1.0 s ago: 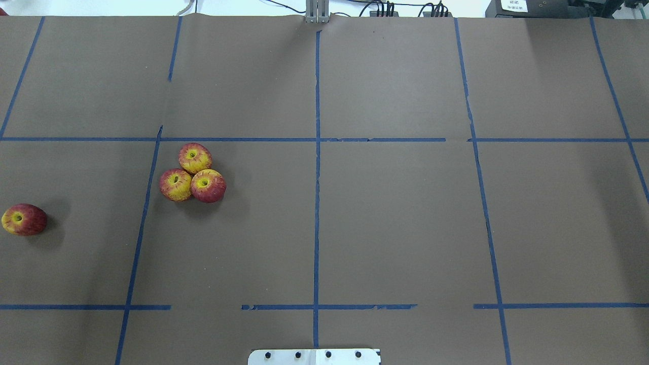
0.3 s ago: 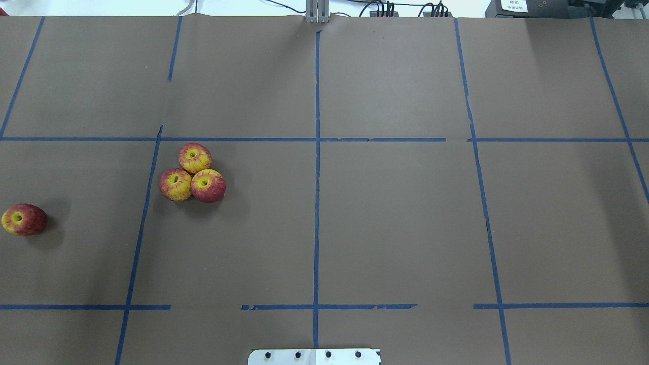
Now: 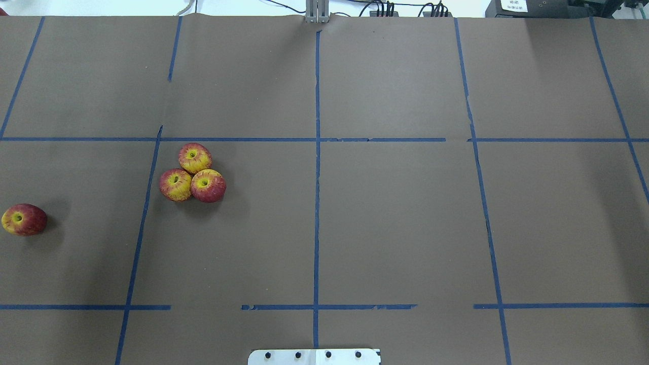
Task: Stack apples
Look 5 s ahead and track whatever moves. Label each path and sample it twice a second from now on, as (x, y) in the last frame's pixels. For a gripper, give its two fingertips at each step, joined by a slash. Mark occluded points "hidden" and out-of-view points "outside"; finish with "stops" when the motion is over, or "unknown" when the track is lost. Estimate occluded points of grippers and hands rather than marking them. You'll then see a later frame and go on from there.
red-yellow apple: (24, 219) (24, 219) (24, 219) (24, 219) (23, 220) (36, 215) (83, 197) (130, 179) (172, 173) (182, 170) (182, 164)
robot's left gripper: outside outside/(0, 180) outside/(31, 198) (2, 199)/(39, 206) (5, 204)/(41, 212) (10, 213)/(44, 221) (26, 206)/(53, 213) (102, 171)/(130, 173) (171, 170)/(200, 170) (176, 170)/(204, 171) (174, 162)/(202, 163)

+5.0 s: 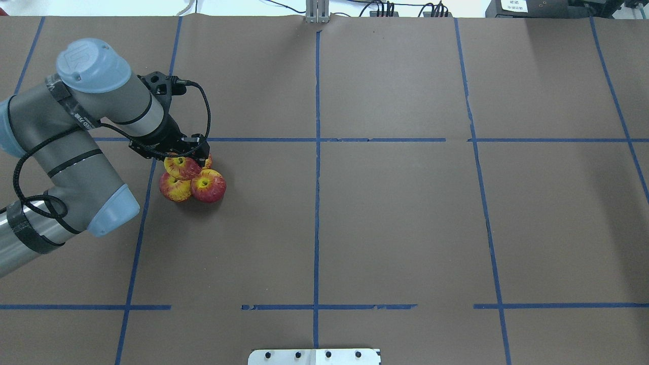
robot's left gripper: (174, 162)/(202, 163) (175, 162)/(203, 163) (174, 162)/(205, 163) (168, 160)/(206, 161) (130, 128)/(169, 130) outside/(28, 110) outside outside outside outside outside

